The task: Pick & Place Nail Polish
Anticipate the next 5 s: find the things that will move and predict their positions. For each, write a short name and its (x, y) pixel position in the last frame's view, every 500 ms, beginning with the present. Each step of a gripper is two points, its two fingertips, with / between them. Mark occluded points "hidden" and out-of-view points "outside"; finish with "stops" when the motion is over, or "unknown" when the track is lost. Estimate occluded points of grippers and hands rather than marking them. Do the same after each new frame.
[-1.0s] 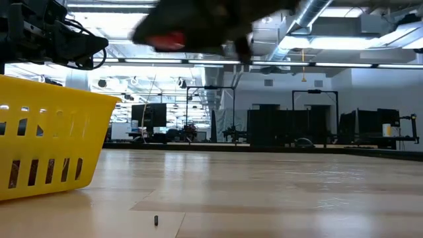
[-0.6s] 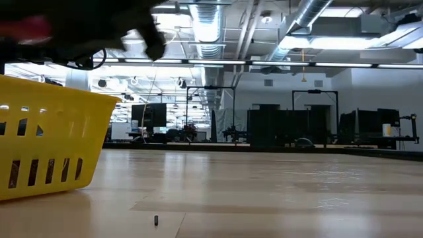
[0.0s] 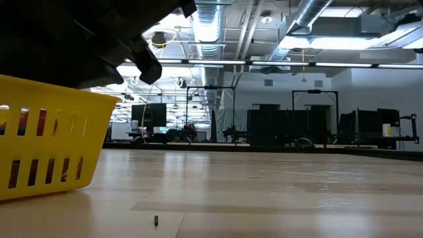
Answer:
robot's right gripper: (16, 90)/(49, 91) outside outside outside outside (350, 19)/(350, 19) (344, 22)/(344, 22) stops

